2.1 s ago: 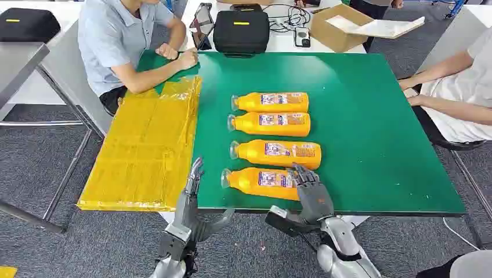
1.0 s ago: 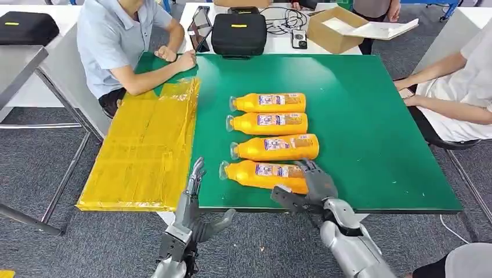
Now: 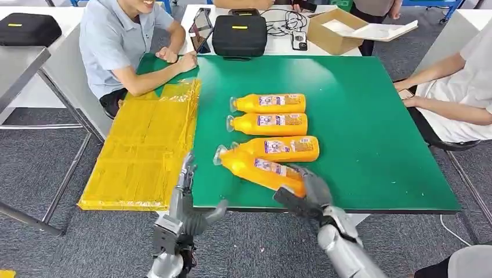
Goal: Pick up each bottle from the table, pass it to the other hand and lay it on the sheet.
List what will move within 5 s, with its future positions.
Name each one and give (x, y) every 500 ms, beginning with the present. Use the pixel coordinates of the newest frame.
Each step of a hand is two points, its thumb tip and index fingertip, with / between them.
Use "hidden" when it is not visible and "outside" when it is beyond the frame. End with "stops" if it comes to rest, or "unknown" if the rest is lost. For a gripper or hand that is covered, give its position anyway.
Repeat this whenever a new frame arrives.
orange detergent bottle: (262, 171) (268, 166) (261, 167) (243, 176) (225, 185) (241, 170) (240, 171) (235, 174) (236, 174) (235, 176) (223, 181)
left robot hand: (225, 202)/(191, 154) (193, 184)/(173, 159) (189, 182)/(176, 164) (193, 184)/(180, 165) (198, 186)/(184, 166) (194, 178)/(189, 157) (198, 190)/(197, 161) (203, 192)/(208, 174) (212, 203)/(209, 168) (226, 211)/(208, 166) (240, 211)/(211, 167)
right robot hand: (282, 192)/(289, 165) (284, 198)/(297, 168) (275, 201)/(291, 168) (260, 209)/(273, 172) (245, 217)/(255, 177) (253, 206)/(268, 167) (250, 205)/(268, 169) (246, 207)/(263, 173) (246, 208)/(263, 173) (246, 210)/(262, 174) (242, 215)/(252, 177)

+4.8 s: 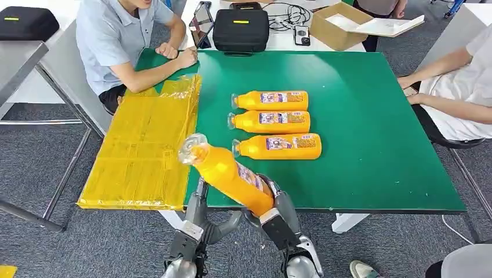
orange detergent bottle: (231, 177) (211, 187) (206, 187) (199, 187) (182, 185) (178, 161) (183, 150) (177, 153) stops
left robot hand: (239, 213)/(206, 170) (241, 209)/(218, 161) (234, 203)/(214, 156) (228, 200)/(218, 168) (211, 197)/(196, 166) (204, 173)/(184, 146) (197, 164)/(173, 138) (182, 169)/(176, 138) (180, 171)/(178, 137) (178, 173)/(180, 136) (178, 171)/(179, 130)
right robot hand: (246, 212)/(258, 175) (237, 219)/(243, 180) (229, 221)/(236, 180) (223, 220)/(232, 180) (210, 230)/(224, 177) (228, 227)/(241, 173) (263, 209)/(271, 164) (265, 209)/(270, 164) (265, 207)/(269, 164) stops
human hand of person in blue shirt on the left: (192, 48)/(198, 54) (192, 48)/(198, 54) (192, 48)/(198, 54) (192, 48)/(198, 54) (192, 48)/(198, 54) (192, 48)/(198, 54) (192, 48)/(198, 54) (192, 47)/(197, 53) (189, 43)/(195, 48) (187, 39)/(192, 44) (195, 53)/(201, 60)
human hand with red bead bracelet: outside outside outside outside outside (475, 139)/(465, 127) (415, 125)/(383, 125) (396, 117)/(363, 121) (413, 106)/(380, 111) (431, 95)/(397, 102) (442, 88)/(407, 96)

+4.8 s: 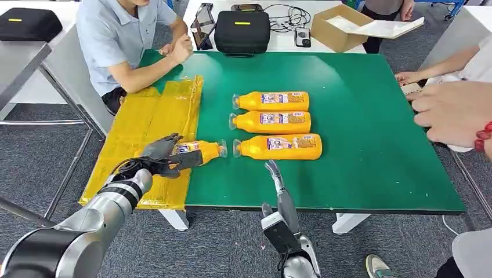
orange detergent bottle: (179, 155) (179, 156) (179, 156) (178, 157) (169, 151) (156, 130) (155, 95) (156, 81) stops
orange detergent bottle: (278, 147) (279, 151) (280, 156) (282, 165) (283, 174) (282, 174) (282, 174) (281, 171) (279, 165) (264, 166) (272, 159)
small yellow taped flap: (178, 88) (178, 88) (178, 88) (178, 88) (178, 88) (178, 88) (178, 88) (185, 90) (196, 95) (205, 106) (205, 105)
left robot hand: (177, 174)/(181, 136) (180, 167)/(177, 121) (183, 161)/(174, 107) (181, 152)/(160, 100) (179, 149)/(144, 106) (187, 155)/(151, 109) (192, 154)/(156, 107) (196, 153)/(160, 105) (199, 152)/(164, 104) (185, 151)/(145, 117) (201, 171)/(168, 136)
right robot hand: (265, 203)/(267, 164) (265, 204)/(276, 163) (265, 205)/(286, 162) (279, 202)/(303, 160) (300, 196)/(322, 158) (296, 195)/(319, 157) (286, 193)/(306, 154) (282, 187)/(300, 153) (283, 179)/(299, 154) (274, 185)/(283, 159) (275, 182)/(290, 152)
human hand of person in blue shirt on the left: (185, 36)/(191, 41) (210, 78)/(215, 87) (235, 121)/(240, 132) (250, 150)/(254, 162) (218, 148)/(222, 159) (168, 123)/(175, 130) (164, 85)/(170, 91) (173, 76)/(180, 81) (189, 85)/(199, 88) (200, 96)/(210, 100) (190, 96)/(197, 102)
human hand of person in blue shirt on the right: (159, 51)/(166, 55) (161, 52)/(168, 56) (164, 54)/(171, 58) (166, 55)/(173, 59) (166, 54)/(174, 59) (167, 52)/(175, 57) (168, 51)/(176, 56) (170, 51)/(178, 57) stops

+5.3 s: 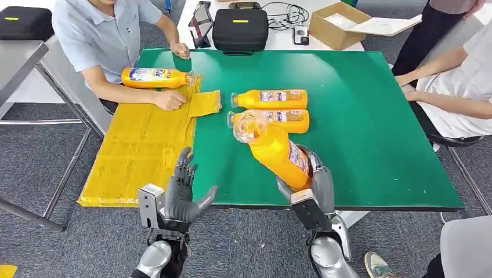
orange detergent bottle: (280, 154) (231, 177) (218, 187) (214, 187) (205, 183) (178, 168) (155, 155) (158, 157) (166, 162) (171, 162) (171, 162)
left robot hand: (215, 187)/(189, 148) (241, 208)/(208, 169) (235, 200)/(214, 151) (230, 194)/(219, 156) (220, 187)/(209, 161) (192, 167)/(179, 147) (170, 169)/(164, 135) (172, 171)/(171, 138) (181, 174)/(183, 146) (208, 177)/(199, 139) (203, 154)/(172, 114)
right robot hand: (278, 179)/(298, 146) (248, 202)/(253, 164) (235, 213)/(236, 174) (228, 215)/(232, 173) (223, 220)/(229, 169) (247, 218)/(257, 165) (290, 207)/(298, 155) (291, 202)/(295, 153) (281, 198)/(282, 153) (281, 197)/(282, 153) (288, 196)/(301, 152)
human hand of person in blue shirt on the left: (181, 94)/(186, 101) (181, 94)/(186, 101) (180, 94)/(184, 101) (179, 94)/(183, 100) (177, 94)/(182, 100) (177, 94)/(182, 100) (178, 94)/(183, 100) (178, 94)/(183, 100) (178, 94)/(183, 100) (178, 88)/(184, 94) (244, 110)/(248, 121)
human hand with red bead bracelet: outside outside outside outside outside outside (429, 96)/(396, 97) (434, 97)/(400, 96) (440, 98)/(406, 96) (450, 84)/(407, 98) outside

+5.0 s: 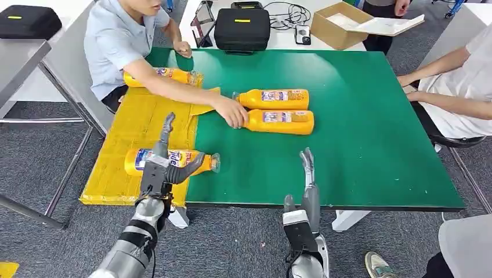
orange detergent bottle: (171, 162) (171, 162) (162, 147) (154, 93) stops
orange detergent bottle: (274, 121) (277, 168) (274, 171) (274, 170) (272, 167) (269, 167) (267, 166) (291, 144) (275, 145) (222, 169) (205, 181)
left robot hand: (203, 154)/(172, 114) (176, 153)/(123, 117) (174, 160)/(117, 124) (186, 158)/(131, 117) (193, 155)/(142, 112) (199, 155)/(151, 110) (202, 156)/(154, 110) (189, 165)/(146, 135) (215, 193)/(183, 151) (225, 194)/(196, 150) (217, 185)/(190, 140)
right robot hand: (288, 196)/(301, 152) (274, 199)/(303, 156) (301, 194)/(324, 156) (288, 187)/(310, 148) (282, 178)/(301, 148) (283, 178)/(297, 151) (283, 179)/(297, 153) (297, 175)/(318, 149) (282, 179)/(305, 151) (242, 200)/(255, 162) (226, 212)/(235, 172)
human hand of person in blue shirt on the left: (244, 110)/(248, 121) (240, 157)/(245, 170) (193, 143)/(199, 154) (179, 88)/(184, 98) (164, 113)/(164, 121) (165, 118)/(162, 124) (165, 119)/(161, 125) (164, 118)/(160, 125) (160, 116)/(157, 122) (132, 104)/(128, 110) (118, 107)/(118, 115)
human hand with red bead bracelet: outside outside outside (490, 91)/(480, 75) (476, 99)/(460, 85) (470, 103)/(454, 90) outside outside outside outside outside

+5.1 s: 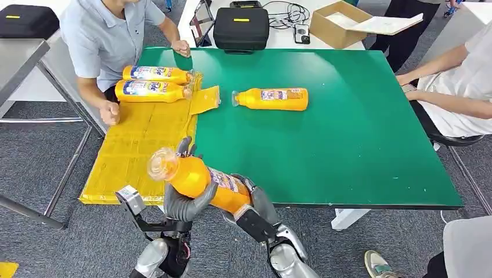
orange detergent bottle: (204, 183) (208, 185) (206, 180) (181, 164) (150, 151) (159, 153) (168, 156) (178, 159) stops
orange detergent bottle: (271, 99) (271, 99) (271, 99) (271, 99) (271, 99) (271, 99) (271, 99) (271, 99) (271, 99) (271, 99) (286, 135)
left robot hand: (214, 184)/(188, 137) (221, 188)/(210, 152) (217, 181)/(203, 148) (194, 161)/(175, 134) (176, 152)/(148, 124) (181, 159)/(165, 130) (187, 165)/(181, 135) (192, 172)/(197, 140) (218, 184)/(212, 138) (208, 170)/(181, 123) (181, 167)/(141, 123)
right robot hand: (224, 214)/(233, 174) (225, 215)/(237, 172) (228, 214)/(241, 168) (246, 204)/(252, 161) (274, 193)/(276, 154) (269, 192)/(269, 154) (263, 191)/(262, 154) (258, 190)/(254, 154) (261, 189)/(259, 154) (270, 193)/(267, 157) (281, 192)/(288, 157)
human hand of person in blue shirt on the left: (116, 108)/(117, 117) (117, 108)/(118, 117) (117, 108)/(117, 117) (114, 109)/(114, 117) (112, 109)/(112, 118) (112, 109)/(112, 118) (113, 109)/(113, 118) (113, 109)/(113, 118) (112, 108)/(112, 117) (236, 79)/(240, 97) (260, 130)/(255, 143)
human hand with red bead bracelet: outside outside outside outside (490, 115)/(469, 116) (478, 110)/(448, 109) (466, 105)/(427, 102) (454, 100)/(407, 94) outside outside outside

